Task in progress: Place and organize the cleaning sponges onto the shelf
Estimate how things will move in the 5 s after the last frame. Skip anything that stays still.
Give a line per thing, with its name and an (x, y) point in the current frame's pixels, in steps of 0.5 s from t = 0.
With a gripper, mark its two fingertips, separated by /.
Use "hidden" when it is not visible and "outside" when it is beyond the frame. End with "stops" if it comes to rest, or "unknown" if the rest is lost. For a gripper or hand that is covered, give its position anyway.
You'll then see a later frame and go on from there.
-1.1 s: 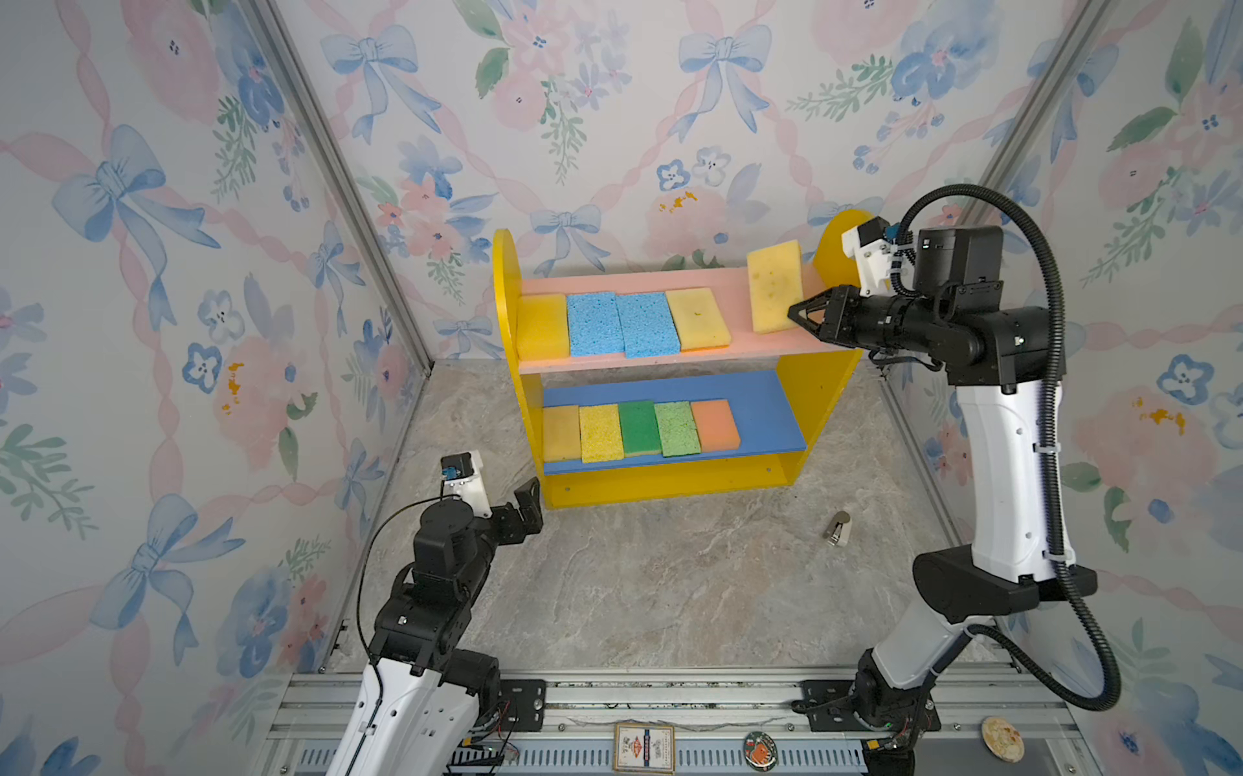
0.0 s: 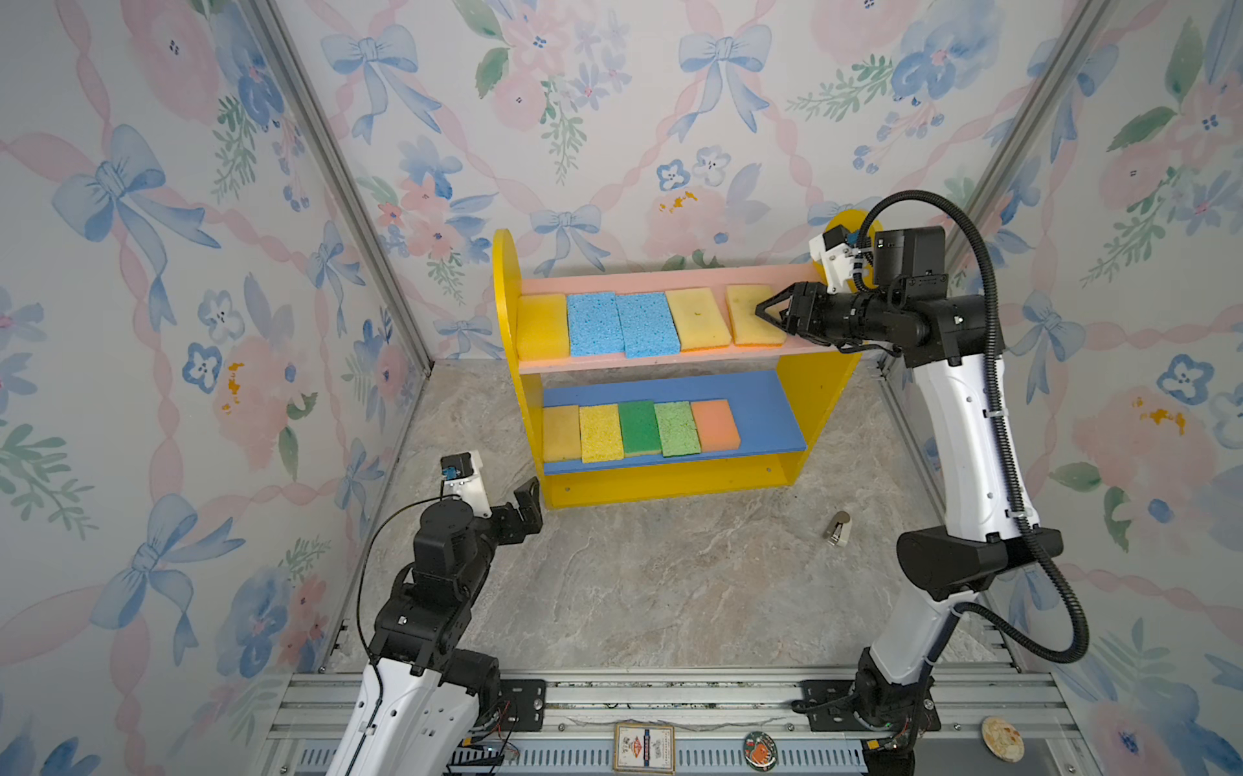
robot's left gripper: (482, 488)/(535, 481) (482, 488)/(536, 481) (482, 488)/(536, 482) (482, 489)/(536, 482) (483, 490)/(536, 482) (481, 491)/(535, 483) (481, 490)/(535, 483) (479, 497)/(532, 487) (455, 508)/(508, 487) (467, 477)/(520, 465) (481, 476)/(531, 470)
robot's right gripper: (759, 309)/(778, 317) (742, 307)/(760, 314) (739, 305)/(762, 313) (739, 302)/(773, 313) (763, 309)/(801, 317) (827, 339)/(873, 340) (876, 402)/(938, 415) (849, 439)/(905, 453) (821, 456)/(871, 465) (813, 463)/(862, 469) (809, 457)/(858, 462)

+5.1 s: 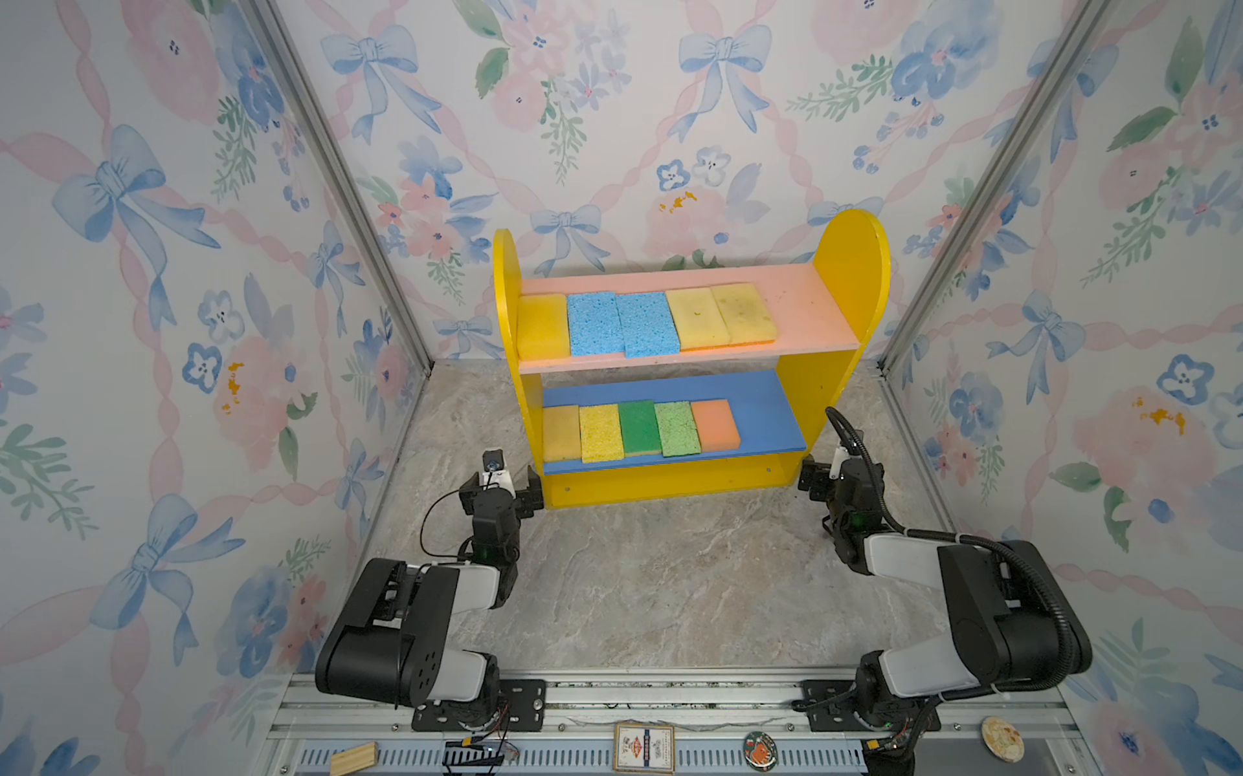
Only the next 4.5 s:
robot's right gripper: (809, 457)/(858, 462) (807, 460)/(856, 464) (804, 467)/(853, 470) (797, 472)/(846, 472) (796, 464)/(843, 465) (793, 467)/(837, 464) stops

